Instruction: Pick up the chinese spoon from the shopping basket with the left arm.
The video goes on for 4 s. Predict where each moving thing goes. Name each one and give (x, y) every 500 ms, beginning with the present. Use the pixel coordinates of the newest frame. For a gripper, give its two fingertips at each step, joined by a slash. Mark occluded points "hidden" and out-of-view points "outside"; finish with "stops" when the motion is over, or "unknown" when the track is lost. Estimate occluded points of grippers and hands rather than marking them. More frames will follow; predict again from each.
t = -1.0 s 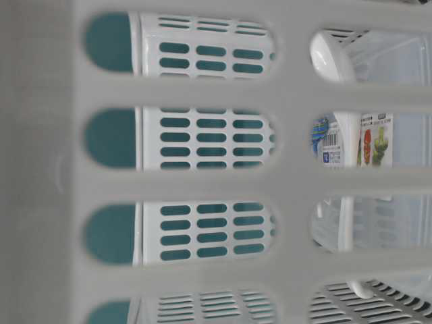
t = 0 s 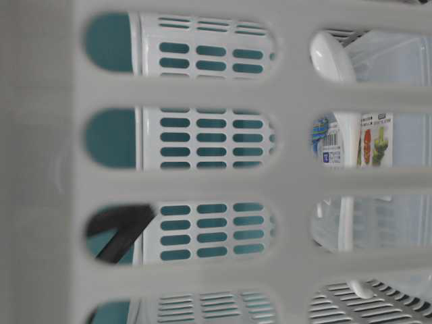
white chinese spoon: (346, 147) (346, 147) (347, 147) (359, 142) (175, 129) (98, 142) (87, 141) (80, 140) (80, 140)
black robot gripper: (151, 206)/(155, 213) (251, 186)/(251, 201) (351, 167)/(347, 189) (385, 155)/(380, 171) (194, 138)/(193, 150) (115, 152)/(117, 163) (104, 144)/(106, 158) (97, 141)/(99, 155) (97, 141)/(99, 155)

